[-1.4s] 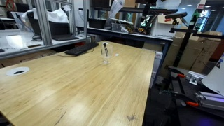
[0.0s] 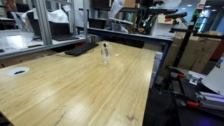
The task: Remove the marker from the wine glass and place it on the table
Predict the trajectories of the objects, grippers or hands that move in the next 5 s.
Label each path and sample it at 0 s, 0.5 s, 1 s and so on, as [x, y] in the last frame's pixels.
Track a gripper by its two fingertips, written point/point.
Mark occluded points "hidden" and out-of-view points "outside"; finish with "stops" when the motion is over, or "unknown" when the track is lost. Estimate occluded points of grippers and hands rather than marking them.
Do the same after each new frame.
robot gripper: [136, 20]/[142, 22] [127, 20]/[136, 22] [120, 22]/[130, 24] [113, 25]/[124, 28] [107, 28]/[117, 31] [105, 34]/[113, 35] [105, 40]/[111, 41] [104, 46]/[108, 46] [105, 47]/[108, 47] stops

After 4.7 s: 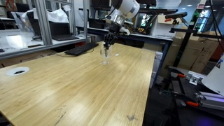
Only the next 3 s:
black and white marker: [105, 51] [107, 50] [104, 42] [110, 45] [118, 48] [126, 52] [124, 57]
robot gripper: [105, 48]/[107, 49] [104, 47]/[107, 48] [102, 40]/[105, 42] [109, 43]/[111, 44] [116, 47]/[118, 47] [124, 51]/[124, 51] [121, 56]/[122, 55]

